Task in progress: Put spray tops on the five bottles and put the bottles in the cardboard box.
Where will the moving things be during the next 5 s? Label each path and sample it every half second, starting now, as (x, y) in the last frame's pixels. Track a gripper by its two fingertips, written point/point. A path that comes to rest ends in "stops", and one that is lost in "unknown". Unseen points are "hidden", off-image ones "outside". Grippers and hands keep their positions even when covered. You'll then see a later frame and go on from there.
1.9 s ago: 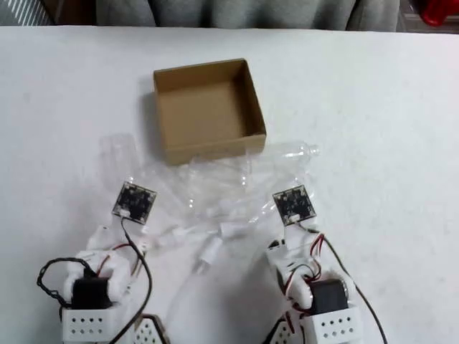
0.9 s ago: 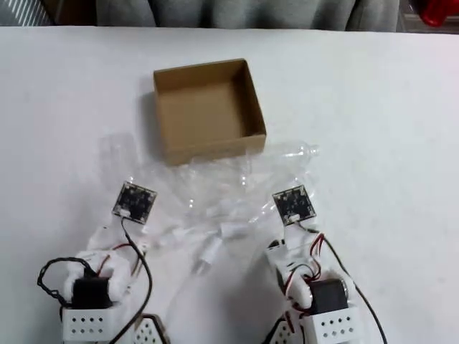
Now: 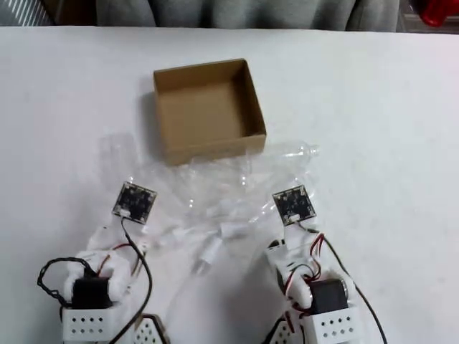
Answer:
left gripper: (126, 224)/(133, 226) (126, 224)/(133, 226) (126, 224)/(133, 226) (121, 211)/(128, 213) (118, 204)/(125, 206) (97, 189)/(104, 190) (84, 173)/(92, 174) (83, 171)/(95, 172) (80, 175)/(94, 174) (79, 176)/(103, 171) (79, 176)/(105, 171)
right gripper: (283, 233)/(290, 231) (283, 233)/(290, 231) (282, 219)/(300, 214) (295, 217)/(314, 214) (295, 219)/(314, 213) (294, 221)/(313, 212) (294, 221)/(313, 212) (294, 222)/(313, 212) (294, 222)/(313, 213) (303, 223)/(321, 214) (315, 209)/(332, 199)

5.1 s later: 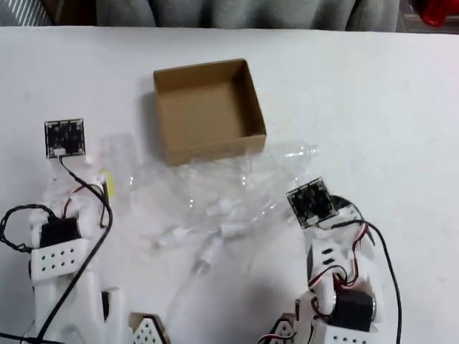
clear plastic bottle: (278, 195) (278, 195) (278, 195) (278, 195) (278, 195) (282, 193) (313, 188) (395, 204) (405, 218) (408, 213) (412, 209)
white spray top: (280, 225) (280, 225) (280, 225) (280, 225) (280, 225) (286, 225) (296, 226) stops
white spray top: (229, 206) (229, 206) (229, 206) (229, 206) (229, 206) (235, 206) (248, 205) (252, 202) stops
right gripper: (318, 205)/(334, 196) (299, 213)/(307, 193) (276, 226)/(276, 197) (268, 219)/(264, 192) (274, 209)/(265, 183) (282, 206)/(274, 180) (308, 203)/(311, 178) (380, 221)/(406, 210) (390, 239)/(417, 227) (395, 233)/(421, 221) (400, 228)/(426, 214)

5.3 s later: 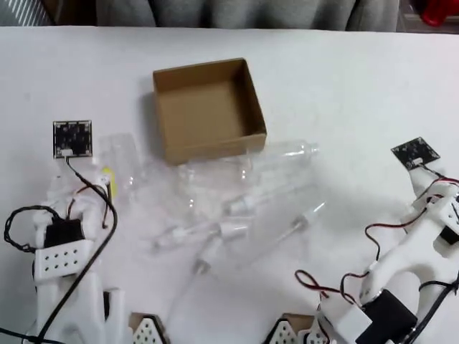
clear plastic bottle: (415, 206) (418, 203) (420, 201) (419, 202) (418, 203) (415, 204) (415, 202) (415, 202) (397, 190) (380, 177) (342, 182)
right gripper: (403, 224)/(429, 211) (407, 222)/(431, 206) (408, 220)/(432, 203) (407, 220)/(430, 202) (406, 221)/(429, 202) (407, 222)/(426, 200) (407, 221)/(427, 199) (409, 221)/(424, 197) (386, 210)/(408, 193) (363, 199)/(392, 189) (324, 207)/(357, 199)

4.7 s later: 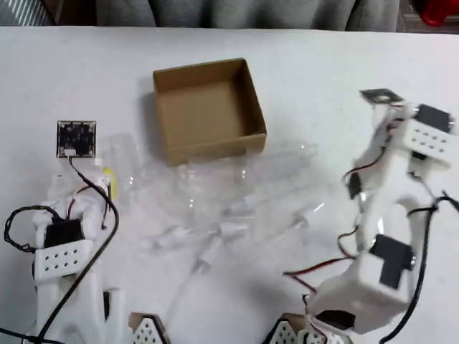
clear plastic bottle: (373, 172) (329, 180) (314, 160) (286, 164) (290, 167) (293, 168) (293, 168) (292, 169) (291, 173) stops
left gripper: (82, 174)/(107, 168) (82, 174)/(107, 168) (82, 174)/(107, 168) (83, 174)/(108, 168) (87, 173)/(112, 169) (136, 194)/(160, 201) (199, 240)/(215, 260) (198, 234)/(214, 255) (190, 238)/(206, 260) (198, 252)/(215, 273) (201, 249)/(217, 266)
right gripper: (354, 195)/(386, 188) (311, 201)/(345, 193) (292, 162)/(329, 158) (266, 161)/(302, 155) (270, 161)/(305, 154) (272, 162)/(307, 156) (272, 162)/(306, 156) (272, 163)/(306, 157) (271, 169)/(305, 161) stops

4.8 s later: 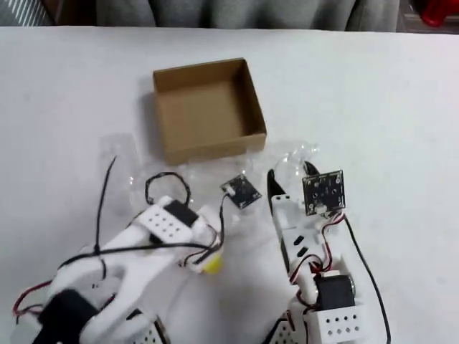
clear plastic bottle: (291, 173) (291, 173) (291, 173) (283, 179) (272, 186) (260, 190) (250, 192) (230, 191) (216, 191) (211, 195) (208, 200)
white spray top: (203, 264) (203, 264) (200, 263) hidden hidden hidden (138, 118) (135, 105) (137, 101) (143, 108) (148, 115)
left gripper: (201, 249)/(217, 269) (201, 248)/(216, 261) (199, 253)/(206, 266) (193, 255)/(197, 265) (167, 221)/(175, 227) (143, 163)/(156, 163) (119, 100)/(141, 94) (114, 88)/(137, 79) (114, 82)/(138, 73) (122, 89)/(147, 81) (130, 95)/(155, 89)
right gripper: (271, 169)/(305, 161) (271, 169)/(305, 161) (271, 169)/(305, 161) (265, 176)/(298, 167) (254, 184)/(287, 173) (242, 189)/(274, 177) (232, 193)/(263, 179) (213, 195)/(241, 176) (200, 198)/(225, 176) (196, 203)/(220, 180) (194, 209)/(217, 185)

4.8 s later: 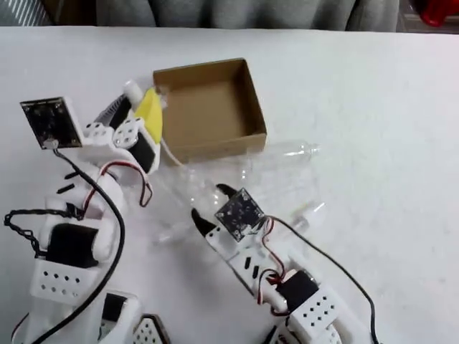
clear plastic bottle: (208, 200) (208, 200) (208, 200) (208, 200) (213, 199) (217, 197) (224, 195) (230, 197) (235, 195) (238, 194) (241, 191)
white spray top: (146, 113) (152, 117) (157, 121) (179, 134) (202, 150) (210, 159) (220, 165) (227, 168) (232, 169) (237, 169) (242, 166)
left gripper: (127, 94)/(152, 87) (133, 97)/(158, 91) (140, 100)/(165, 95) (166, 118)/(190, 113) (192, 134)/(215, 133) (201, 144)/(224, 145) (212, 150)/(234, 154) (219, 155)/(242, 160) (224, 157)/(246, 163) (228, 161)/(255, 171) (230, 165)/(267, 183)
right gripper: (194, 209)/(217, 185) (194, 209)/(217, 185) (194, 209)/(217, 185) (194, 209)/(217, 185) (197, 206)/(221, 183) (200, 203)/(225, 180) (207, 200)/(233, 177) (212, 200)/(242, 179) (216, 197)/(247, 176) (218, 194)/(250, 174) (219, 188)/(252, 169)

